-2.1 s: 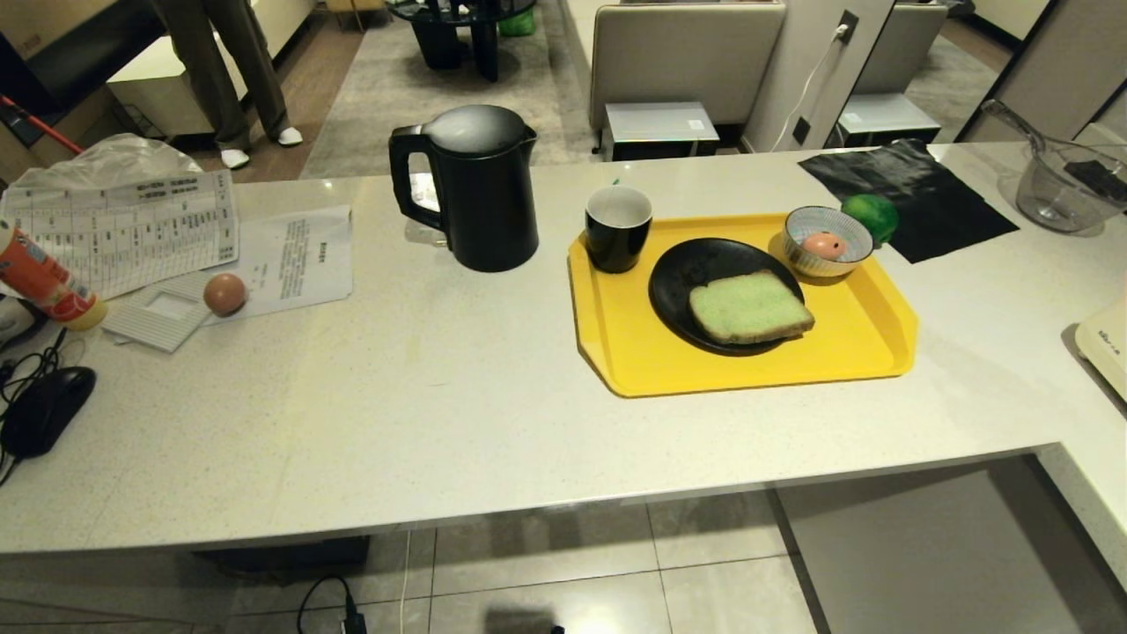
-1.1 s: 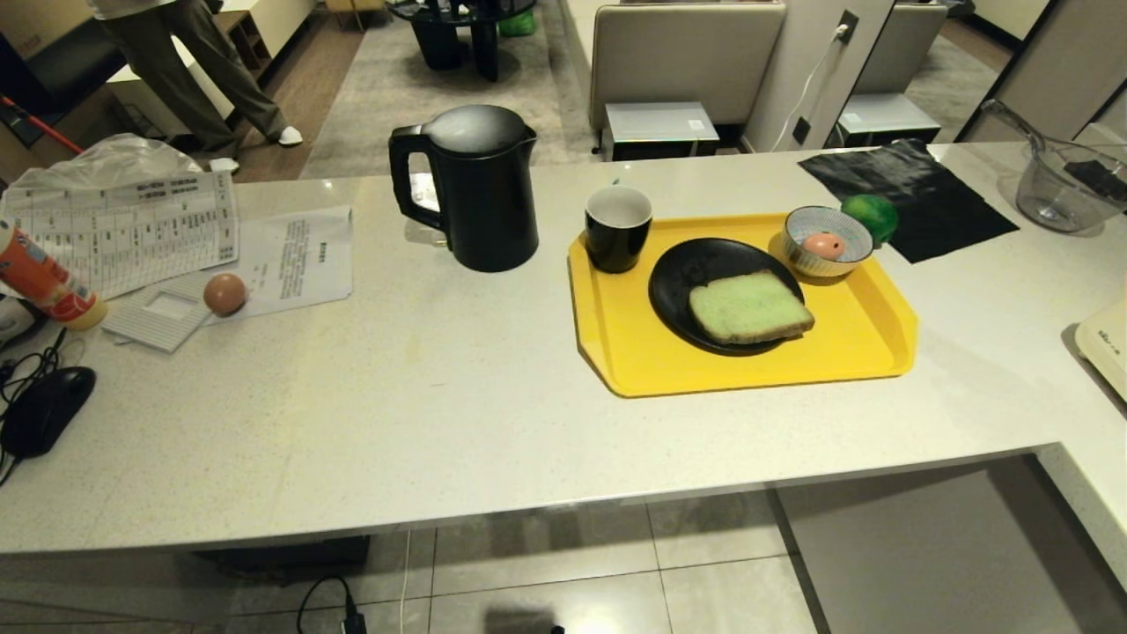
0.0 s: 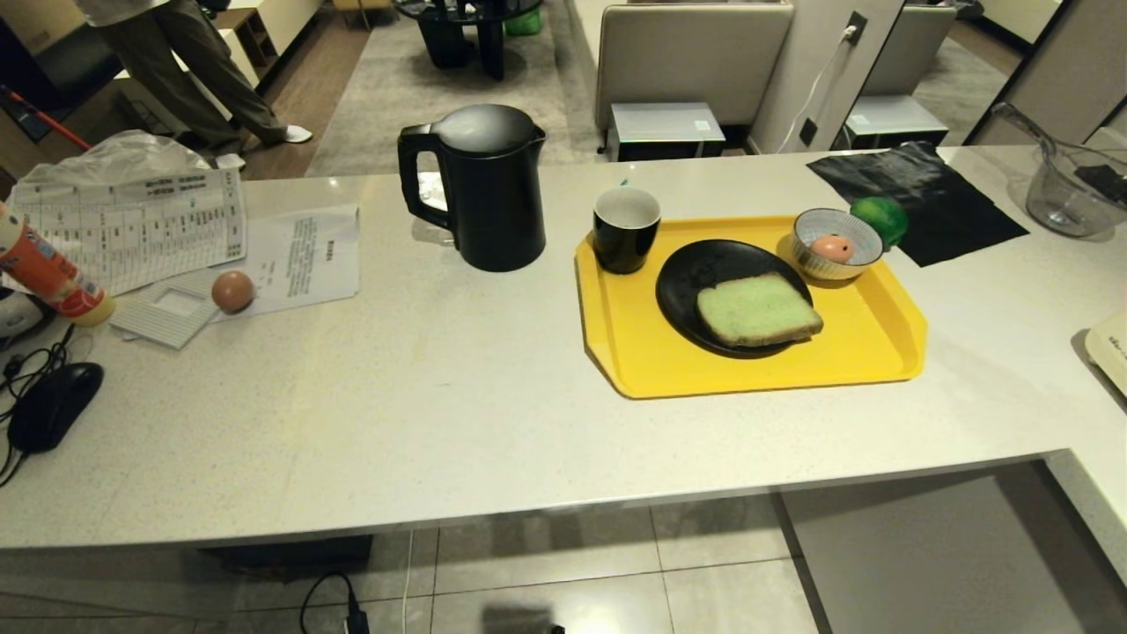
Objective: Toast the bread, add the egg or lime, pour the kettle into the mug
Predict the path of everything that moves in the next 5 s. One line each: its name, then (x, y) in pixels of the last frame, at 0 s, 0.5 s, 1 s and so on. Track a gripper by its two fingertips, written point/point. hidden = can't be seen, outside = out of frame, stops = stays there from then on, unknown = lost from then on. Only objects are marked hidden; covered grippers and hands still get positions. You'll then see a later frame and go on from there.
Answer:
brown egg: hidden hidden hidden hidden hidden hidden (971, 390) (844, 337) (821, 331) (823, 337) (827, 345)
blue and white striped dish: hidden hidden hidden hidden hidden hidden (963, 358) (836, 307) (811, 301) (813, 307) (819, 315)

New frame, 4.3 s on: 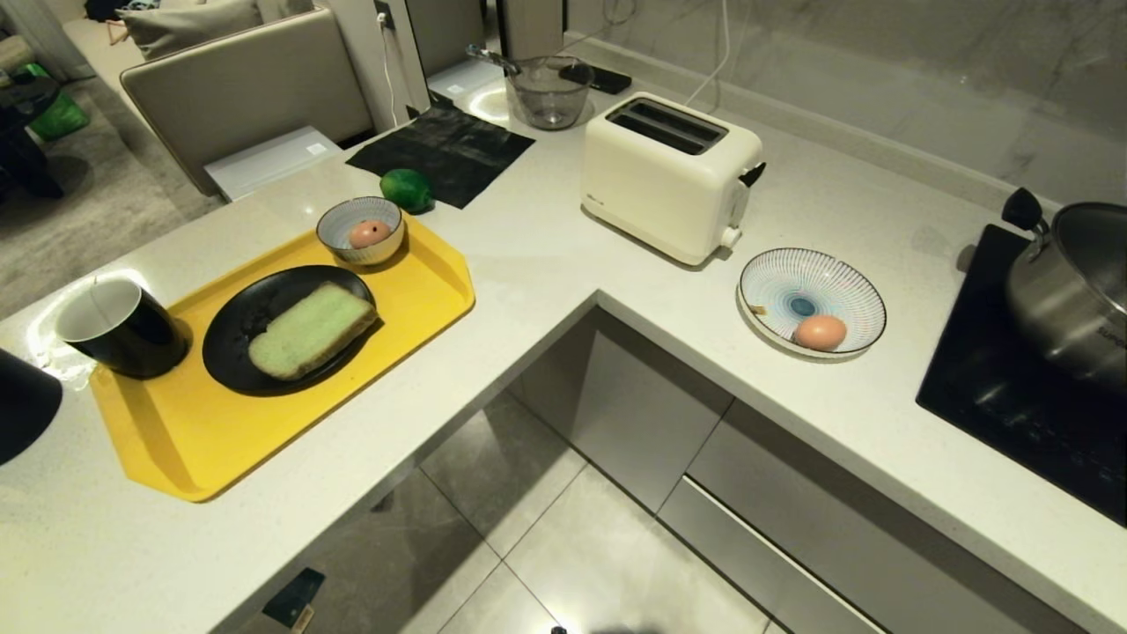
brown egg: (821, 333) (825, 341) (830, 350) stops
blue and white striped dish: (810, 303) (816, 311) (822, 319) stops
robot's right gripper: outside outside outside outside (968, 309)/(970, 309) (910, 286)/(914, 283) (889, 310)/(920, 269) (909, 364)/(933, 296) (885, 366)/(912, 300) (865, 359)/(893, 294) (851, 363)/(877, 299)

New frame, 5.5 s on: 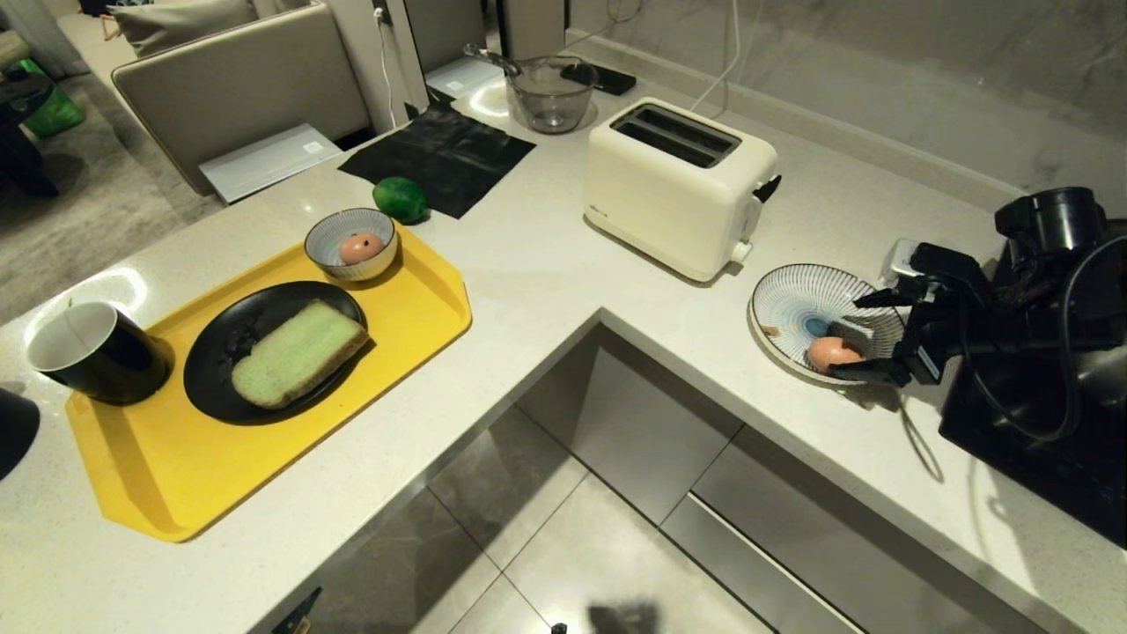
brown egg: (835, 356) (838, 356) (840, 356) (841, 352) (842, 350) (843, 341) (843, 335) (847, 330) (856, 313) (888, 291) (932, 269)
robot's right gripper: (838, 366)/(862, 302) (830, 372)/(853, 308) (826, 373)/(849, 311) (827, 370)/(851, 309) (828, 369)/(851, 308) (830, 363)/(851, 308) (837, 349)/(847, 323) (840, 346)/(850, 321) (845, 330)/(858, 306) (869, 291)/(889, 273) (924, 251)/(951, 239)

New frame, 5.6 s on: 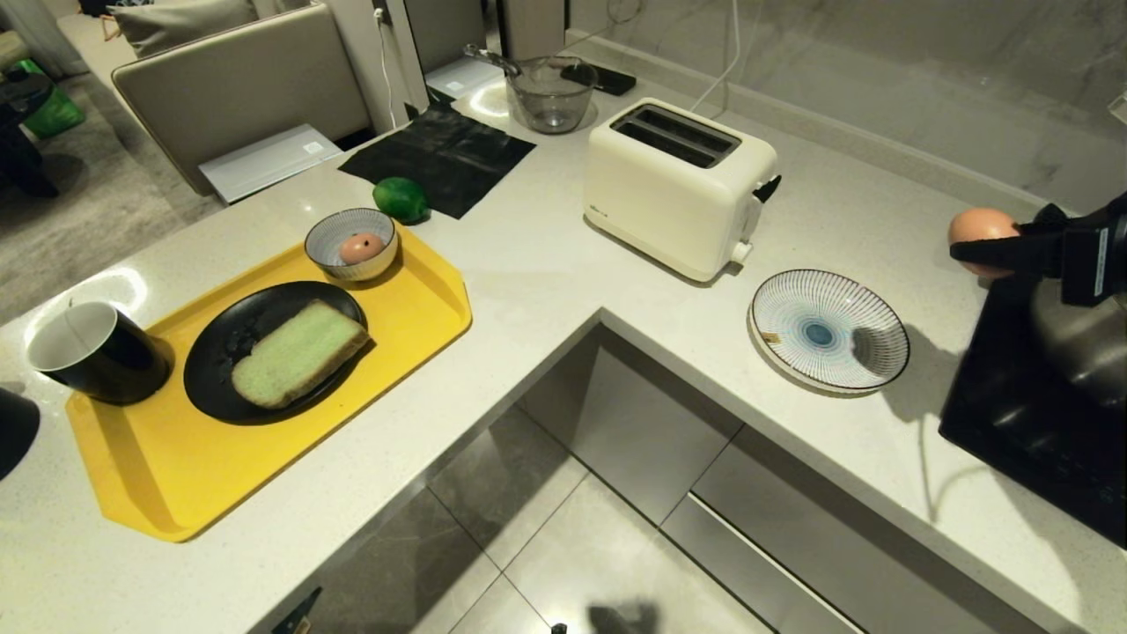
brown egg: (984, 243) (998, 250) (1001, 252) (1000, 253) (1000, 254) (1000, 255) (1002, 254) (1025, 242) (1048, 238) (1056, 235) (1062, 232)
blue and white striped dish: (829, 331) (829, 331) (829, 331) (824, 322) (813, 302) (803, 284) (806, 285) (806, 285) (806, 285) (905, 324) (1019, 369)
robot's right gripper: (957, 246)/(986, 234) (971, 251)/(1001, 239) (971, 261)/(1000, 250) (969, 253)/(999, 242) (967, 260)/(997, 248) (968, 258)/(998, 247) (971, 255)/(1001, 245) (992, 245)/(1025, 234) (1014, 240)/(1051, 229) (1023, 235)/(1061, 223) (1026, 231)/(1063, 219)

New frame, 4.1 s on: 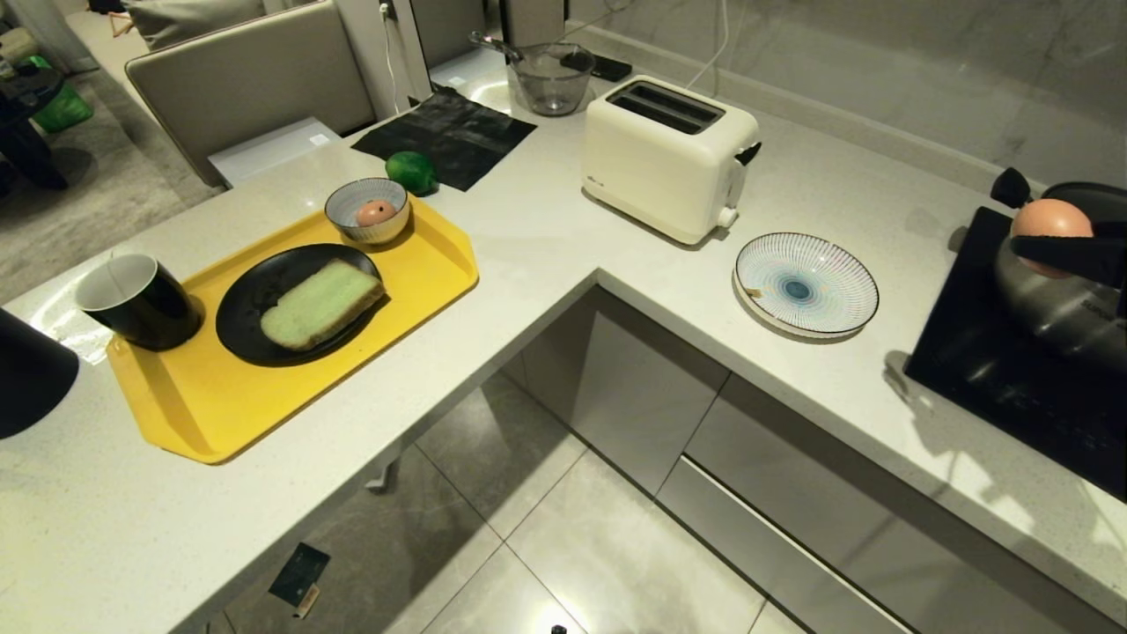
brown egg: (1051, 238) (1057, 234) (1063, 231) (1060, 231) (1035, 227) (999, 222) (974, 230) (961, 238) (954, 238) (909, 240) (865, 242)
blue and white striped dish: (806, 285) (920, 330) (1035, 375) hidden hidden hidden hidden hidden hidden hidden hidden
robot's right gripper: (1016, 239)/(1053, 228) (1024, 234)/(1061, 222) (1026, 232)/(1063, 220) (1027, 231)/(1064, 219) (1017, 232)/(1051, 219) (967, 221)/(999, 209) (943, 232)/(975, 221) (931, 238)/(964, 228) (931, 236)/(964, 226) (924, 227)/(956, 217) (866, 236)/(897, 222)

